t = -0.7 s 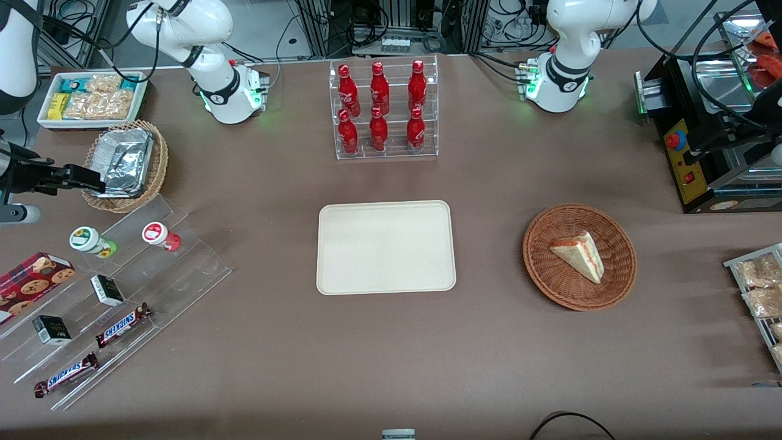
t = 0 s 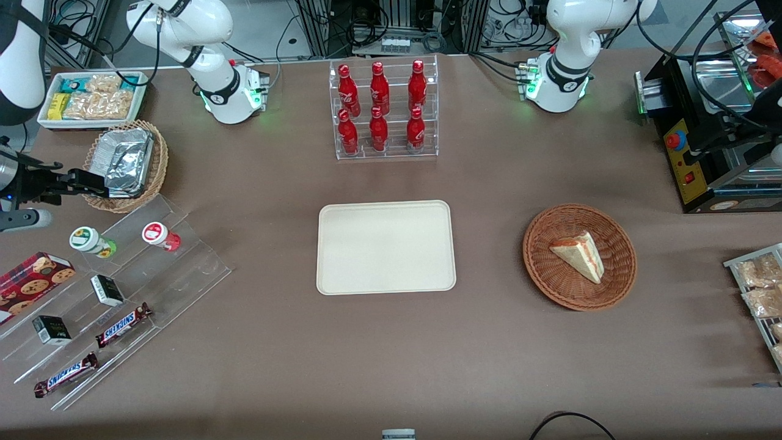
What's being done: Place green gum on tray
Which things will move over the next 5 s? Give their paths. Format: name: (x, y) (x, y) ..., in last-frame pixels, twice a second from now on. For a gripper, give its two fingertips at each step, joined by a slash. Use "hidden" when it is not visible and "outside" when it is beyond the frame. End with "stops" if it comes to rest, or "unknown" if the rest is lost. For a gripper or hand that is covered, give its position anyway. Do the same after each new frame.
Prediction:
green gum bottle with white lid: (92, 242) (92, 242) (92, 242) (92, 242) (92, 242) (105, 240) (133, 237) (160, 234) (244, 229) (316, 236) hidden
gripper: (60, 202)/(105, 195) (46, 230)/(85, 206) (49, 246)/(85, 218) (58, 254)/(92, 227) (67, 259)/(99, 233) (79, 256)/(99, 238) (88, 250)/(107, 234) (140, 243)/(160, 229) (229, 234)/(252, 226) (303, 238)/(325, 237) (349, 241)/(369, 244)

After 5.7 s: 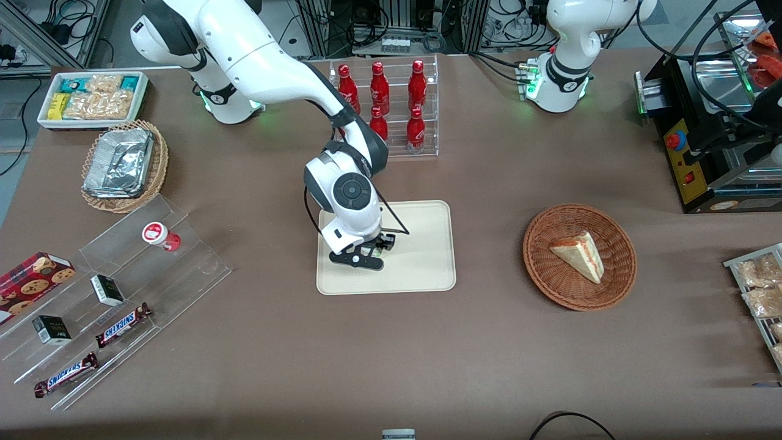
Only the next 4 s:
gripper: (361, 247)/(380, 251) (362, 248)/(384, 251) (356, 249)/(387, 253) (355, 248)/(388, 251) (316, 243)/(353, 241) (267, 239)/(306, 233) (216, 235)/(258, 227) (148, 234)/(191, 232) (110, 203)/(152, 200)

